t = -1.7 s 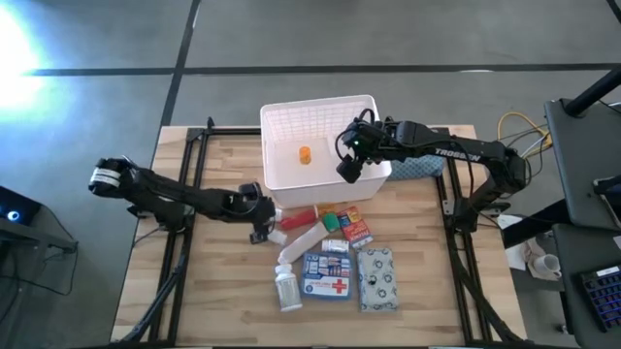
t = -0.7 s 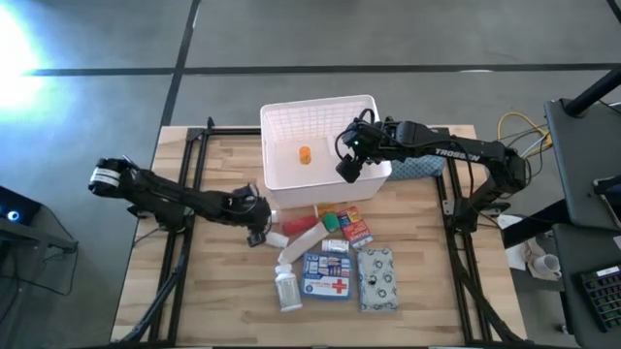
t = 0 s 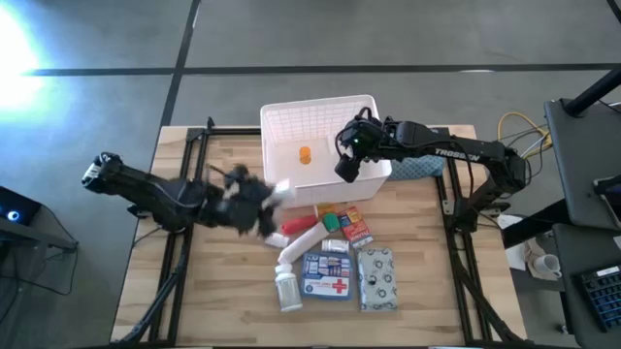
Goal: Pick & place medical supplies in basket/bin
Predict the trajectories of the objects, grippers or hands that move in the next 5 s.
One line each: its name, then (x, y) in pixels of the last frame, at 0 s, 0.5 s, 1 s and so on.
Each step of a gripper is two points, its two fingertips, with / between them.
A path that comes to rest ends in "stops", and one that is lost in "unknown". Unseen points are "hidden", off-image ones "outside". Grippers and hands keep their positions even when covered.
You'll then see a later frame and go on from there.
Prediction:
small white bottle: (282, 192) (295, 142) (311, 160) (314, 167) (314, 167) (315, 171) (316, 178) (315, 180) (310, 175) (300, 165) (286, 153)
small white bottle: (278, 239) (278, 239) (278, 239) (278, 239) (278, 239) (278, 239) (257, 226) (267, 157) (301, 142) hidden (359, 148)
robot's left gripper: (276, 185)/(283, 195) (287, 130)/(295, 138) (280, 143)/(290, 160) (259, 213)/(263, 233) (271, 231)/(270, 250) (278, 234)/(276, 250) (246, 231)/(248, 241) (255, 137)/(263, 146) (310, 148)/(314, 155) (276, 127)/(284, 143) (249, 176)/(255, 190)
robot's right gripper: (341, 157)/(349, 145) (343, 164)/(351, 151) (345, 166)/(355, 153) (342, 167)/(351, 154) (340, 166)/(348, 153) (340, 166)/(349, 153) (340, 166)/(349, 152) (340, 157)/(349, 144) (353, 166)/(363, 153) (359, 175)/(369, 161) (390, 253)/(399, 242)

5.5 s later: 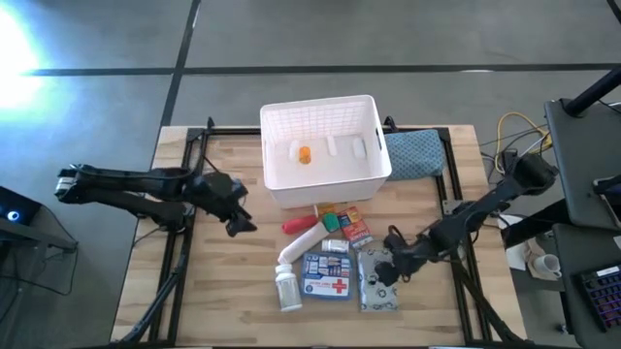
grey patterned pouch: (377, 280) (376, 280) (375, 280) (369, 279) (354, 277) (352, 276) (353, 274) (359, 276) (356, 280) (350, 284) (351, 282)
large white pill bottle: (287, 289) (287, 289) (287, 289) (281, 289) (267, 290) (248, 291) (234, 293) (229, 294) (231, 293) (241, 293) (251, 291)
blue first aid kit: (326, 275) (326, 275) (325, 275) (320, 276) (308, 278) (307, 278) stops
robot's left gripper: (251, 219)/(257, 229) (277, 221)/(278, 234) (309, 246)/(311, 260) (338, 250)/(335, 267) (347, 267)/(345, 285) (341, 263)/(341, 280) (343, 263)/(345, 280) (353, 258)/(355, 276) (348, 260)/(351, 277) (344, 256)/(346, 272) (334, 254)/(337, 267)
robot's right gripper: (379, 281)/(389, 276) (386, 285)/(396, 282) (384, 284)/(390, 281) (373, 272)/(379, 270) (361, 276)/(366, 270) (352, 276)/(358, 269) (356, 272)/(365, 271) (366, 263)/(378, 260) (363, 272)/(374, 268) (359, 279)/(369, 274) (358, 269)/(362, 267)

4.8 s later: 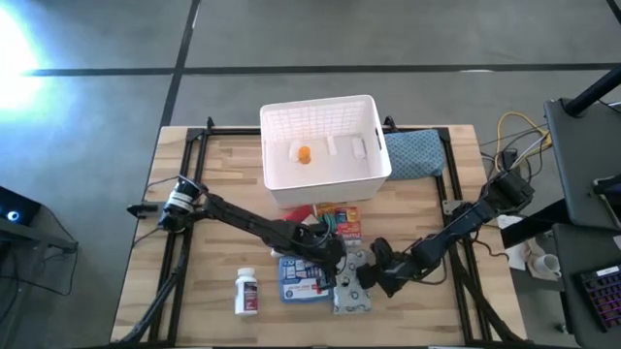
grey patterned pouch: (350, 282) (351, 281) (362, 276) (362, 276) (362, 276) (365, 277) (370, 283) (362, 287) (358, 287) (352, 274) (346, 214)
robot's left gripper: (336, 254)/(339, 268) (332, 254)/(335, 267) (321, 241)/(326, 257) (341, 258)/(346, 272) (339, 268)/(345, 279) (341, 267)/(347, 276) (345, 275)/(351, 285) (342, 274)/(349, 284) (345, 264)/(351, 274) (341, 248)/(347, 260) (305, 247)/(310, 262)
robot's right gripper: (357, 273)/(365, 269) (359, 267)/(360, 267) (366, 234)/(366, 234) (387, 255)/(388, 254) (377, 262)/(383, 259) (371, 262)/(379, 257) (371, 269)/(379, 263) (356, 281)/(362, 274) (356, 279)/(363, 271) (356, 277)/(360, 272) (355, 208)/(357, 202)

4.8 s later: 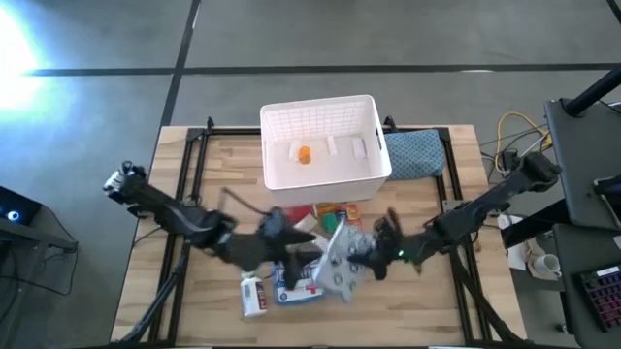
grey patterned pouch: (343, 260) (349, 145) (331, 141) (324, 167) stops
large white pill bottle: (252, 293) (252, 293) (252, 293) (252, 293) (249, 294) (239, 293) (241, 270) (267, 184) (287, 129) (289, 142) (292, 155)
robot's left gripper: (317, 237)/(323, 251) (306, 257)/(311, 271) (263, 260)/(274, 268) (238, 285)/(251, 286) (237, 292)/(254, 293) (234, 290)/(254, 291) (234, 278)/(251, 280) (251, 161)/(270, 169) (281, 110)/(297, 116) (293, 140)/(308, 152) (276, 237)/(289, 253)
robot's right gripper: (348, 257)/(350, 251) (355, 142)/(360, 141) (333, 135)/(346, 126) (330, 156)/(343, 142) (338, 167)/(350, 153) (338, 167)/(350, 153) (346, 154)/(359, 141) (374, 138)/(388, 125) (391, 166)/(407, 153) (394, 200)/(407, 185) (353, 230)/(358, 213)

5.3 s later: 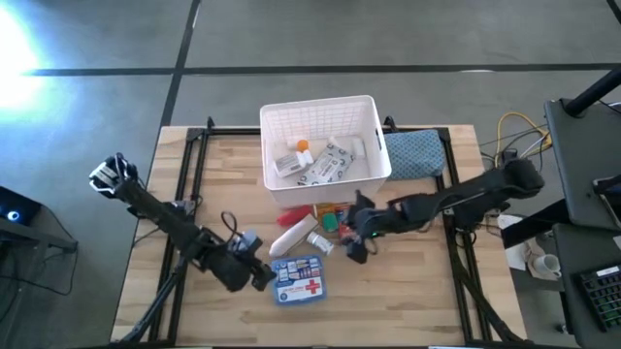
small labelled pill bottle: (320, 242) (320, 242) (321, 225) (323, 199) hidden (360, 162) (360, 163) (361, 164) hidden (362, 168) hidden
long white bottle: (294, 236) (294, 236) (294, 236) (294, 236) (294, 236) (294, 236) (293, 239) (285, 235) (270, 176) (293, 119) (314, 157)
robot's left gripper: (263, 262)/(277, 274) (261, 260)/(276, 270) (261, 260)/(276, 269) (266, 255)/(280, 265) (277, 239)/(291, 251) (281, 239)/(296, 253) (277, 233)/(290, 247) (265, 251)/(269, 255) (263, 178)/(270, 182) (294, 125)/(302, 129) (294, 135)/(309, 145)
robot's right gripper: (338, 242)/(342, 225) (320, 251)/(325, 237) (324, 250)/(328, 241) (323, 198)/(330, 188) (341, 143)/(355, 130) (349, 158)/(362, 142) (348, 166)/(362, 151) (348, 167)/(361, 152) (340, 163)/(353, 148) (349, 154)/(361, 137) (350, 159)/(362, 143)

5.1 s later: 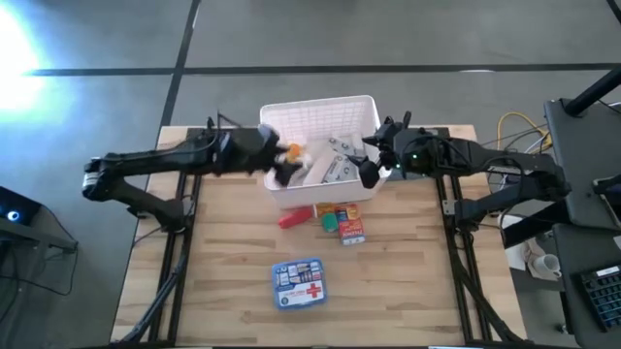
red bottle: (296, 217) (296, 217) (296, 217) (295, 219) (291, 231) (288, 242) (291, 214) (318, 198) (344, 183) (352, 172) (352, 172)
robot's left gripper: (290, 150)/(304, 163) (262, 214)/(271, 234) (270, 216)/(279, 233) (288, 213)/(297, 231) (295, 219)/(302, 232) (289, 242)/(291, 244) (294, 204)/(297, 207) (313, 138)/(317, 141) (307, 167)/(318, 183) (275, 232)/(286, 250) (269, 262)/(283, 274)
robot's right gripper: (349, 157)/(362, 142) (329, 154)/(342, 139) (322, 151)/(335, 134) (325, 153)/(339, 137) (334, 163)/(347, 146) (331, 164)/(343, 147) (330, 162)/(338, 142) (359, 173)/(366, 152) (361, 184)/(367, 161) (365, 224)/(373, 207) (333, 230)/(347, 218)

